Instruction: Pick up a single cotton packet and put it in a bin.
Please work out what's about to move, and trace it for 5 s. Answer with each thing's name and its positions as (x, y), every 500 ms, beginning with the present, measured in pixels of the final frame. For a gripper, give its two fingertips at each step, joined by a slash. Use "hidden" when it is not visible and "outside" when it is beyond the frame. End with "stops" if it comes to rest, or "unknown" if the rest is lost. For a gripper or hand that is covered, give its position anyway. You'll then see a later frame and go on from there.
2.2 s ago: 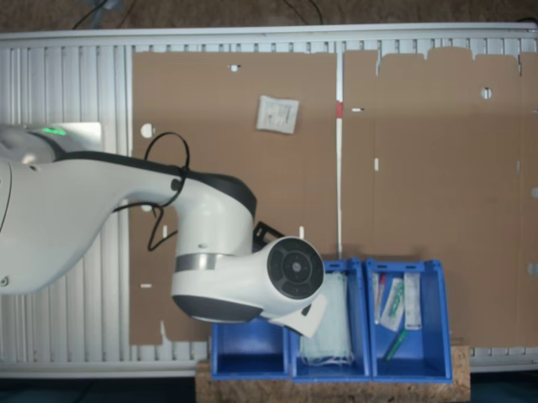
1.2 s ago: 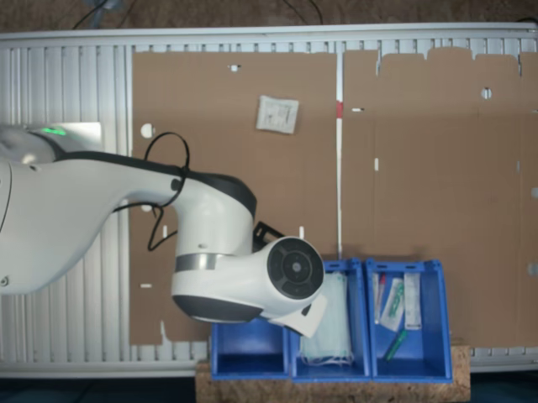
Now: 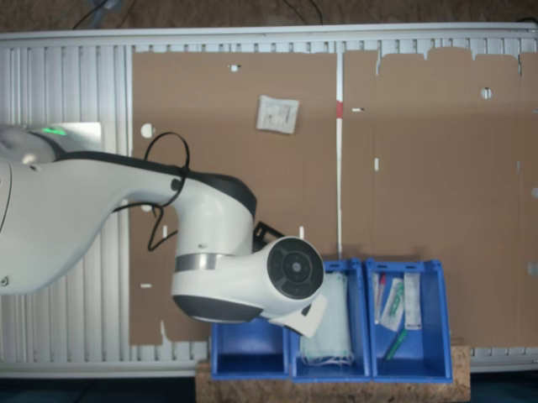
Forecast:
gripper: (271, 314)/(233, 291) (273, 311)/(236, 289) (306, 289)/(264, 268) (343, 220)/(293, 207) (335, 143)/(282, 142) (321, 109)/(269, 112) (310, 103)/(259, 104) (309, 84)/(258, 86) (311, 77)/(261, 78) (314, 70)/(265, 72) (310, 68)/(263, 70)

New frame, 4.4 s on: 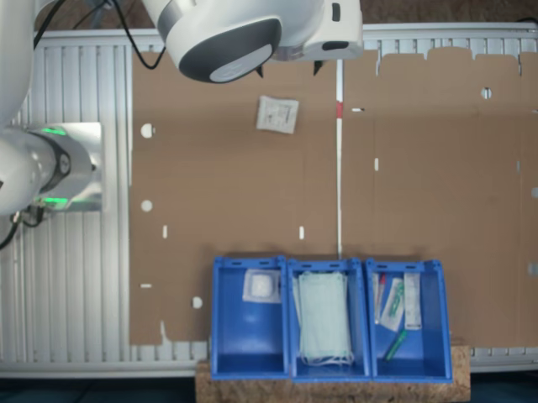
gripper: (314, 73)/(265, 74) (311, 68)/(264, 70) (307, 77)/(262, 79) (297, 95)/(255, 95) (296, 106)/(257, 104) (313, 107)/(275, 103) (319, 100)/(281, 95) (305, 104)/(268, 97) (289, 113)/(254, 105) (293, 118)/(258, 110) (298, 120)/(263, 112)

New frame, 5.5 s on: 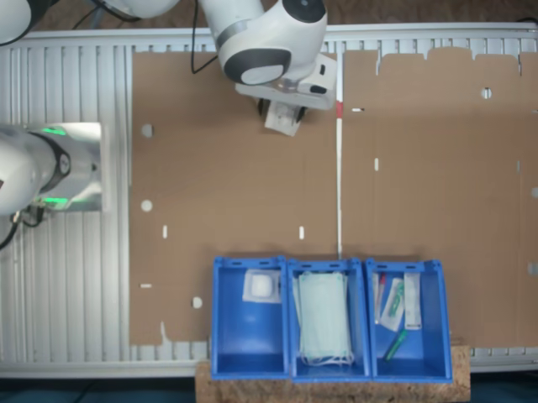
gripper: (298, 120)/(263, 113) (300, 122)/(266, 115) (302, 121)/(267, 114) (306, 118)/(271, 111) (307, 117)/(272, 110) (307, 117)/(272, 110) (306, 117)/(272, 110) (305, 118)/(270, 111) (304, 118)/(270, 111) (291, 115)/(284, 114) (289, 115)/(286, 114)

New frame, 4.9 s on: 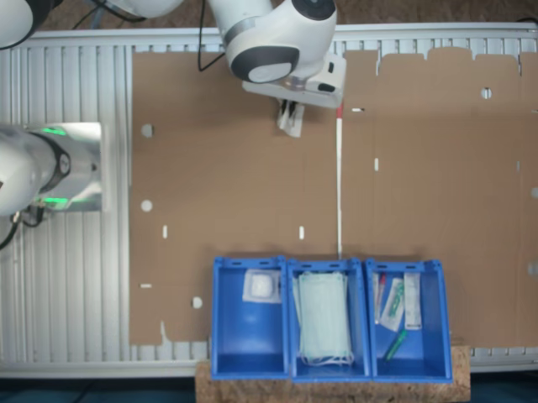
white cotton packet: (291, 118) (292, 113) (294, 102) (296, 98) (295, 116) (285, 158) (273, 207) (261, 256) (257, 271) (253, 287) (249, 302)
gripper: (289, 115)/(286, 114) (291, 111)/(287, 110) (295, 98)/(291, 98) (298, 91)/(294, 90) (297, 108)/(292, 107) (295, 154)/(290, 153) (277, 203)/(273, 202) (263, 249)/(258, 248) (253, 285)/(248, 283) (251, 294)/(246, 293) (252, 296)/(247, 294)

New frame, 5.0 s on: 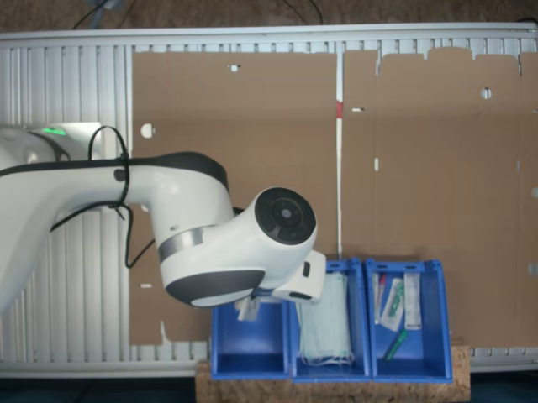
gripper: (252, 296)/(247, 294) (252, 297)/(247, 296) (252, 299)/(247, 298) (244, 302)/(239, 300) (244, 301)/(239, 300) (248, 305)/(243, 304) (249, 303)/(244, 302) (249, 303)/(245, 301) (259, 305)/(235, 299) (263, 306)/(231, 297) (270, 308)/(225, 296)

